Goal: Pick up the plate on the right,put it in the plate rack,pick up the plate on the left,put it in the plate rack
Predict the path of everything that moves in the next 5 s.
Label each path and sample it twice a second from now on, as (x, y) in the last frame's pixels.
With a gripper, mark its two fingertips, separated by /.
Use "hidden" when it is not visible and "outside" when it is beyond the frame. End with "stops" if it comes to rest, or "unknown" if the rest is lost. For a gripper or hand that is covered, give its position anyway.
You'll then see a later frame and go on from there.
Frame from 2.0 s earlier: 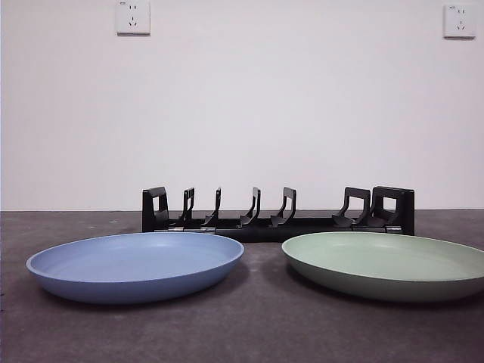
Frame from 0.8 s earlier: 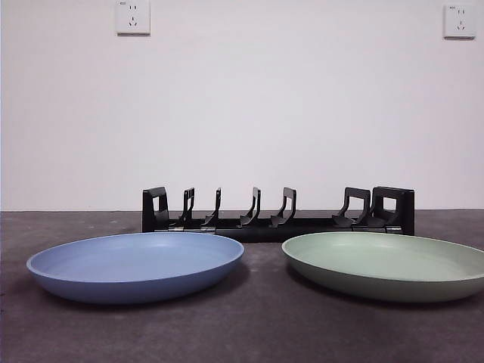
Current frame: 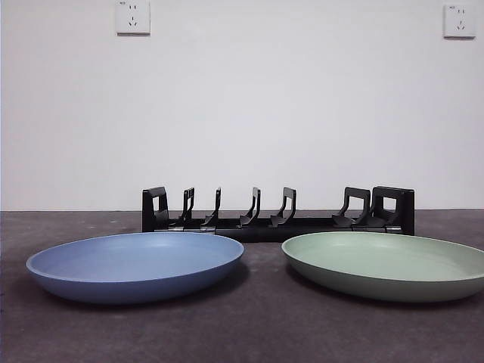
green plate: (389, 265) (389, 265) (389, 265) (389, 265) (387, 265) (379, 264) (376, 227) (357, 122) (323, 65) (315, 56) (306, 64)
left gripper: outside outside outside outside (106, 21)/(101, 11) (142, 49)/(138, 29) (161, 87)/(180, 58) (214, 92)/(232, 32) (231, 97)/(255, 27) (247, 72)/(254, 38) (247, 82)/(247, 51)
right gripper: outside outside (451, 149)/(482, 161) (437, 233)/(482, 249) (444, 259)/(480, 272) (448, 259)/(466, 267) (451, 220)/(462, 224) (437, 117)/(448, 124) (411, 70)/(423, 79) (404, 63)/(416, 73) (400, 58)/(413, 69)

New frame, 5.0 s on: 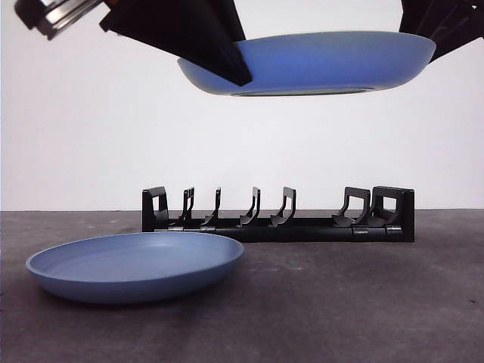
green plate: (306, 64) (291, 63) (258, 45) (223, 55) (217, 113) (214, 147) (211, 170) stops
left gripper: (247, 82)/(247, 51) (251, 79)/(247, 48) (281, 39)/(268, 14) outside (232, 78)/(225, 71) (232, 117)/(225, 109) (228, 138)/(228, 131) (214, 126)/(236, 118) outside outside outside
right gripper: (401, 59)/(414, 69) (376, 31)/(386, 82) (393, 0)/(406, 14) outside outside outside outside outside (355, 0)/(373, 47) (244, 178)/(295, 207) (206, 240)/(247, 253)

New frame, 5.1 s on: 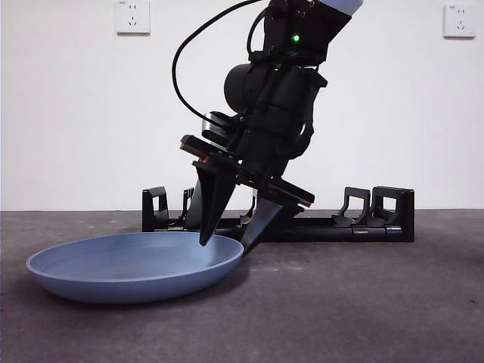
blue plate: (135, 267) (135, 267) (186, 165) (224, 82) (233, 76) (268, 70) (313, 35) (298, 93) (297, 120) (284, 147) (279, 168)
left gripper: outside (57, 4)/(76, 0) (101, 80)/(131, 59) (161, 119)/(176, 78) (199, 91)/(196, 57) (245, 70)/(234, 39) outside (323, 65)/(312, 59) (322, 95)/(312, 89) (307, 125)/(298, 120) (301, 149)/(295, 143)
right gripper: (203, 244)/(242, 256) (223, 249)/(240, 250) (273, 155)/(283, 156) (310, 81)/(318, 90) (315, 69)/(325, 92) (321, 45)/(344, 89) outside outside outside outside outside

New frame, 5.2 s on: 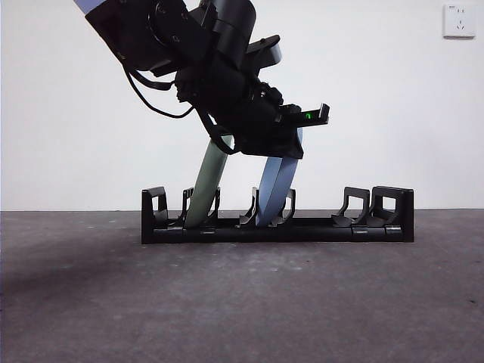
left gripper: (302, 157)/(296, 150) (301, 159)/(302, 154) (292, 154)/(318, 153) (280, 109)/(303, 106) outside outside outside outside outside outside outside

